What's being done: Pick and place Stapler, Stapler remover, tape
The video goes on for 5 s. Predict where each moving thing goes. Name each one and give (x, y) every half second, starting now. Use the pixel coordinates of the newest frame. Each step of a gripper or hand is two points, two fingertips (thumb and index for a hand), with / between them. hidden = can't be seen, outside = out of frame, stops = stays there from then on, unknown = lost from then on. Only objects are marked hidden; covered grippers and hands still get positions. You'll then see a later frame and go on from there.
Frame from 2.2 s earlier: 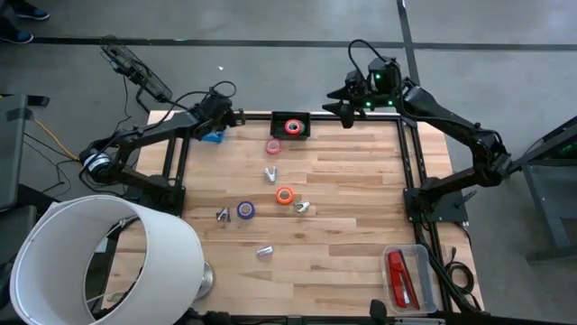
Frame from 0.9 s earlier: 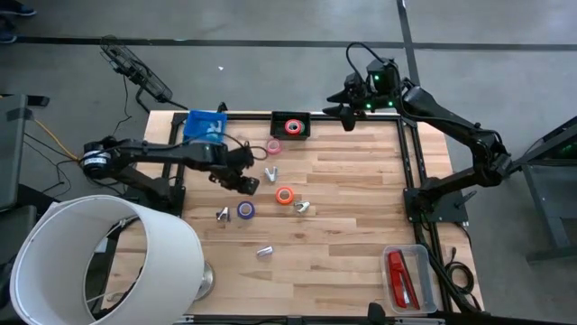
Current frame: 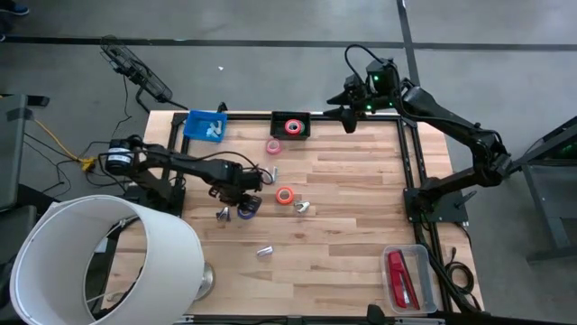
blue tape roll: (245, 210) (245, 210) hidden hidden (278, 135) (278, 121) (283, 118) (284, 120) (285, 121) hidden hidden
robot's left gripper: (237, 205)/(245, 208) (239, 206)/(241, 207) (254, 198)/(256, 198) (270, 163)/(272, 164) (270, 130)/(272, 130) (270, 118)/(272, 118) (274, 107)/(276, 108) (268, 108)/(270, 109) (270, 108)/(272, 109) (271, 117)/(273, 117) (273, 115)/(280, 118)

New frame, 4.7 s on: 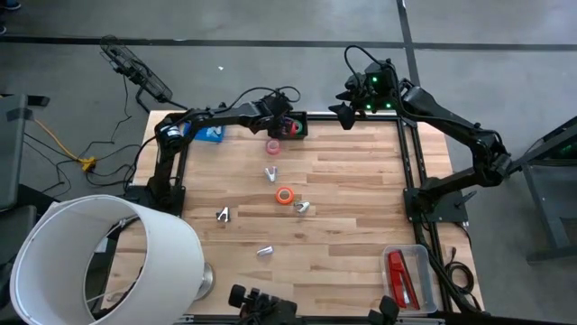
robot's left gripper: (270, 116)/(275, 117) (278, 115)/(285, 117) (273, 118)/(281, 120) (267, 115)/(275, 117) (274, 106)/(281, 109) (281, 120)/(287, 125) (279, 132)/(285, 137) (265, 147)/(271, 153) (244, 166)/(252, 172) (231, 180)/(244, 187) (220, 204)/(233, 206)
robot's right gripper: (329, 108)/(335, 98) (329, 109)/(335, 99) (329, 110)/(336, 100) (330, 110)/(337, 100) (331, 110)/(338, 99) (332, 112)/(338, 102) (334, 116)/(340, 105) (337, 121)/(342, 110) (336, 125)/(340, 114) (339, 129)/(342, 117) (339, 130)/(342, 118)

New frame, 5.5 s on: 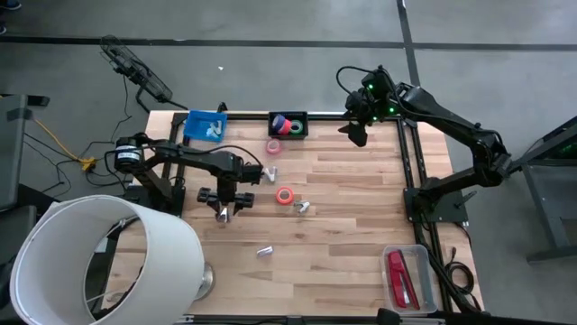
robot's left gripper: (220, 212)/(233, 214) (220, 210)/(234, 212) (216, 210)/(234, 213) (216, 213)/(233, 217) (214, 215)/(231, 219) (215, 219)/(225, 221) (217, 220)/(223, 221) (222, 215)/(227, 217) (231, 205)/(236, 205) (236, 184)/(241, 185) (234, 150)/(240, 150)

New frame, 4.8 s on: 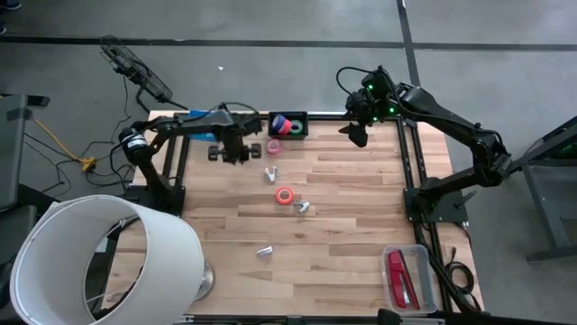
human hand: outside outside outside (241, 316)/(228, 312) (246, 312)/(228, 304) (245, 313)/(226, 304) (243, 315)/(224, 304) (241, 316)/(223, 305) (239, 317)/(221, 305) (237, 318)/(220, 306) (230, 310)/(218, 308)
robot's left gripper: (236, 163)/(241, 163) (228, 136)/(233, 135) (218, 126)/(222, 123) (217, 127)/(219, 122) (220, 122)/(221, 116) (218, 123)/(219, 116) (217, 124)/(219, 117) (215, 129)/(218, 122) (213, 129)/(217, 119) (213, 130)/(219, 117) (216, 121)/(226, 110)

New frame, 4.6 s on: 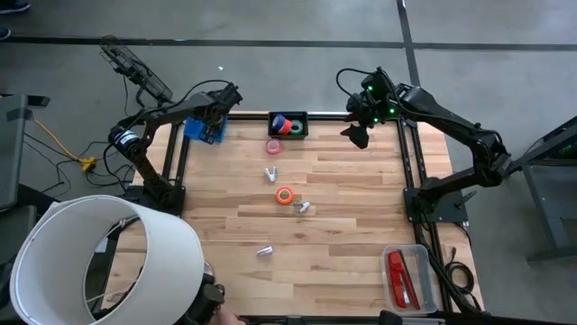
human hand: (236, 319)/(220, 306) (228, 308)/(217, 308) outside outside outside outside outside outside outside outside outside
robot's left gripper: (213, 128)/(220, 115) (217, 120)/(228, 110) (225, 127)/(239, 120) (245, 144)/(260, 141) (257, 156)/(272, 158) (263, 172)/(283, 172) (263, 179)/(284, 178) (263, 173)/(283, 174) (262, 169)/(280, 170) (264, 172)/(275, 173) (265, 172)/(275, 173)

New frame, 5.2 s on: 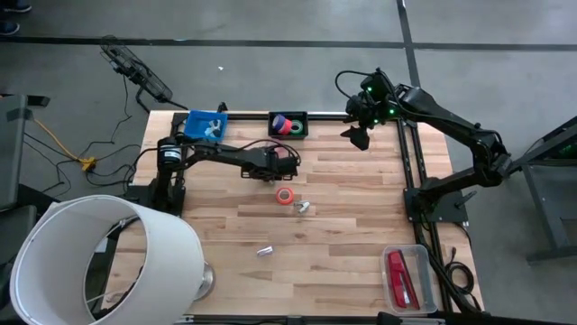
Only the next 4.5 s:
robot's left gripper: (265, 172)/(275, 173) (265, 172)/(274, 172) (254, 177)/(272, 176) (257, 184)/(274, 180) (261, 183)/(271, 182) (263, 182)/(268, 182) (254, 177)/(259, 176) (237, 158)/(242, 158) (221, 138)/(226, 137) (215, 127)/(220, 126)

